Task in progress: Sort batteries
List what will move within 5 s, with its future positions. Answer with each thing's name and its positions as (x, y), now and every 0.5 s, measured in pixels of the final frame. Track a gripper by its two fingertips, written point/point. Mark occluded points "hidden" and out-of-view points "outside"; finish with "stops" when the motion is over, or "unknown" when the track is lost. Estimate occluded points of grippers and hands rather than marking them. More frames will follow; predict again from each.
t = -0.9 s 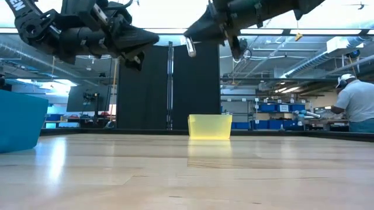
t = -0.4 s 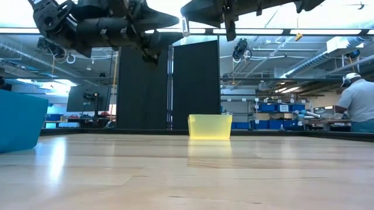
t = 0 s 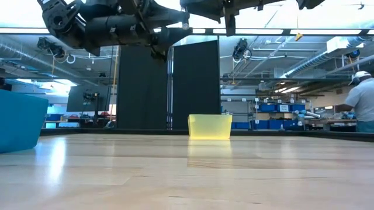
silver cylindrical battery: (185, 19) (186, 17) (156, 20) (66, 45) hidden hidden hidden hidden hidden hidden hidden
robot's left gripper: (192, 30)/(189, 17) (192, 19)/(191, 15) (165, 28)/(163, 24) (75, 55)/(71, 51) outside outside outside outside outside (1, 109)/(0, 109) (62, 69)/(62, 69)
robot's right gripper: (181, 5)/(183, 9) (181, 5)/(183, 9) (186, 8)/(194, 16) (192, 30)/(192, 30) (192, 32)/(193, 32) (192, 32)/(193, 33) (192, 33)/(193, 33) (192, 33)/(193, 33) (192, 33)/(193, 33) (188, 30)/(188, 31) (185, 36)/(185, 36)

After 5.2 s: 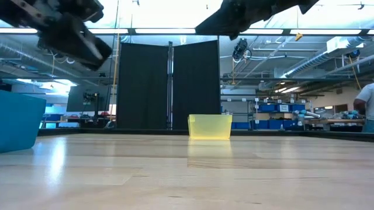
robot's left gripper: (94, 62)/(93, 62) (124, 65)/(124, 64) (115, 58)/(115, 58) (115, 58)/(115, 58) (102, 65)/(102, 65) (99, 66)/(99, 66) (103, 62)/(103, 62) stops
robot's right gripper: (195, 33)/(195, 33) (213, 46)/(213, 46) (244, 50)/(244, 50) (259, 45)/(259, 45) (276, 55)/(276, 55) (291, 47)/(291, 47) (284, 66)/(284, 66) (284, 70)/(284, 70) stops

